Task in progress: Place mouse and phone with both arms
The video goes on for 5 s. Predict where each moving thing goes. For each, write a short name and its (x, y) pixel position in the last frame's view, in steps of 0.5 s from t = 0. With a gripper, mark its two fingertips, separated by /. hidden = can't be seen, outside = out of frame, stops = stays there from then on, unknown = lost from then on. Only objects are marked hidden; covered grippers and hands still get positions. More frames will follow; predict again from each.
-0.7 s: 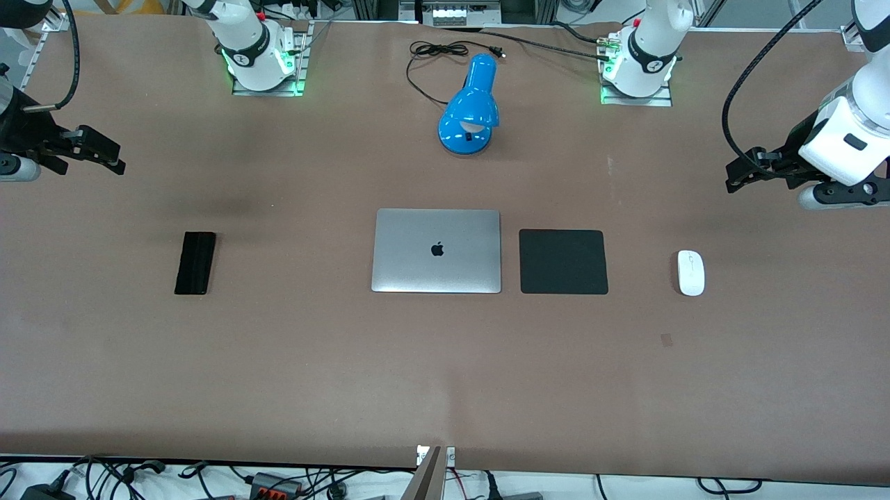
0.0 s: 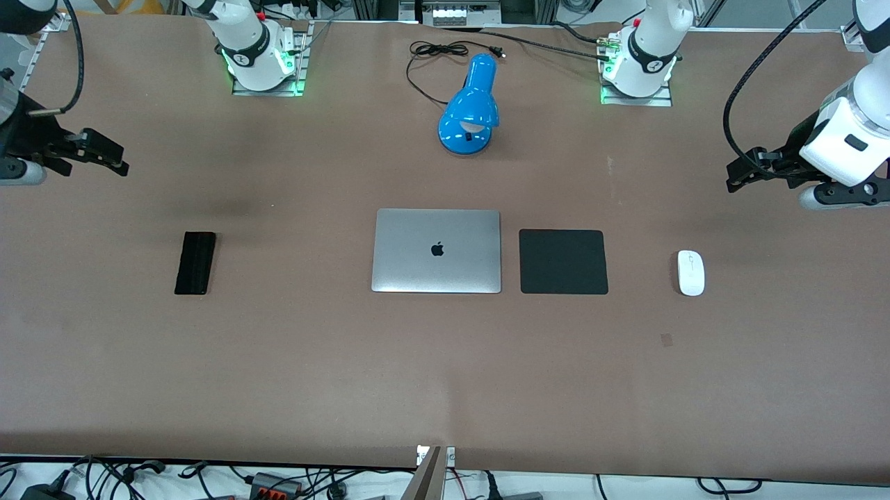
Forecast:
black phone: (195, 262) (195, 262) (195, 262) (195, 262) (195, 262) (195, 262) (195, 262) (195, 262) (196, 263) (206, 265) (270, 258)
white computer mouse: (691, 272) (691, 272) (691, 272) (691, 272) (691, 272) (691, 272) (691, 272) (691, 272) (696, 271) (712, 265) (675, 240)
robot's left gripper: (730, 187)/(785, 184) (730, 189)/(784, 186) (725, 199)/(776, 194) (701, 236)/(744, 230) (681, 265)/(719, 263) (682, 278)/(718, 278) (676, 276)/(712, 276) (675, 278)/(709, 280) (682, 282)/(705, 284) (702, 272)/(728, 274) (679, 241)/(708, 244)
robot's right gripper: (72, 172)/(124, 172) (107, 207)/(153, 208) (140, 250)/(181, 251) (154, 257)/(192, 261) (169, 260)/(205, 265) (175, 258)/(210, 263) (176, 258)/(211, 262) (175, 258)/(210, 263) (179, 259)/(208, 263) (186, 262)/(216, 265) (248, 258)/(280, 260)

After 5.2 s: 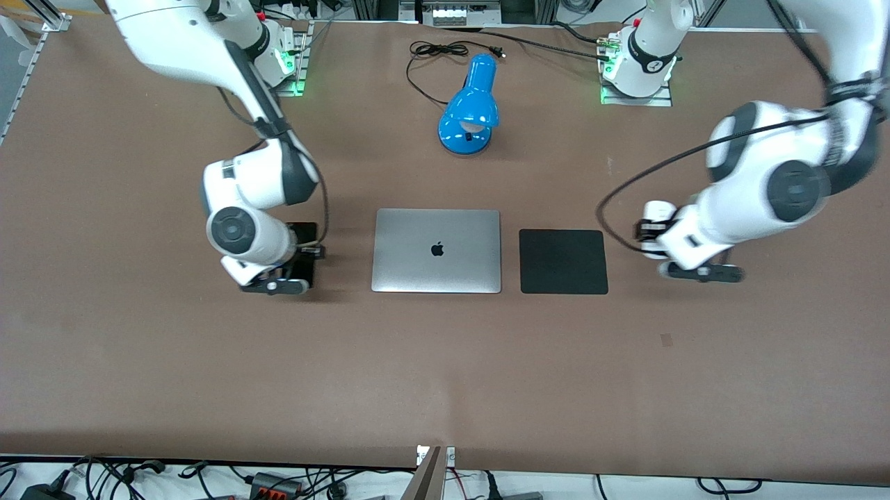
black phone: (299, 256) (324, 255) (339, 254) stops
white computer mouse: (658, 229) hidden hidden hidden hidden (565, 262) stops
robot's left gripper: (641, 237)/(670, 239) (571, 253)/(597, 252) (557, 270)/(581, 269) (552, 268)/(576, 265) (554, 275)/(592, 271) (613, 273)/(658, 273) (628, 244)/(677, 248) (695, 208)/(750, 215) (745, 186)/(800, 188) (738, 188)/(797, 191) (746, 189)/(805, 191)
robot's right gripper: (280, 253)/(311, 255) (315, 250)/(344, 253) (323, 249)/(352, 251) (326, 248)/(355, 249) (315, 258)/(352, 259) (245, 261)/(289, 266) (131, 275)/(182, 277) (52, 259)/(105, 259) (48, 223)/(104, 224) (69, 190)/(123, 190) (65, 182)/(120, 181)

